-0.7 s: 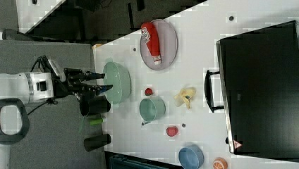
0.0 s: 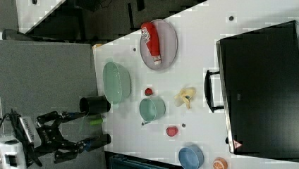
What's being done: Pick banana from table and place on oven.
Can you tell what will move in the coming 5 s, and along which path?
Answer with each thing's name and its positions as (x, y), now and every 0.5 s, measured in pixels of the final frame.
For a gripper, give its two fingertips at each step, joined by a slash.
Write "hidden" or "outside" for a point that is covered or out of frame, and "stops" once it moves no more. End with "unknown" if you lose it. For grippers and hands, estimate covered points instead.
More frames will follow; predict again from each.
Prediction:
yellow plush peeled banana: (185, 97) (185, 97) (185, 97) (186, 97) (187, 97) (179, 96) (177, 96) (194, 98) (211, 100) (225, 101) (237, 100)
black robot gripper: (85, 114)/(100, 138) (120, 105)/(133, 125) (155, 95)/(167, 111) (174, 92)/(185, 106) (180, 94)/(189, 105) (173, 94)/(180, 102) (172, 94)/(178, 101) (187, 96)/(193, 104) (203, 98)/(209, 107) (206, 99)/(214, 110) (189, 96)/(201, 110)

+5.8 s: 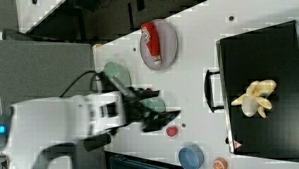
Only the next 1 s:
black robot gripper: (160, 92)/(180, 112) (122, 90)/(135, 109) (100, 89)/(107, 108)

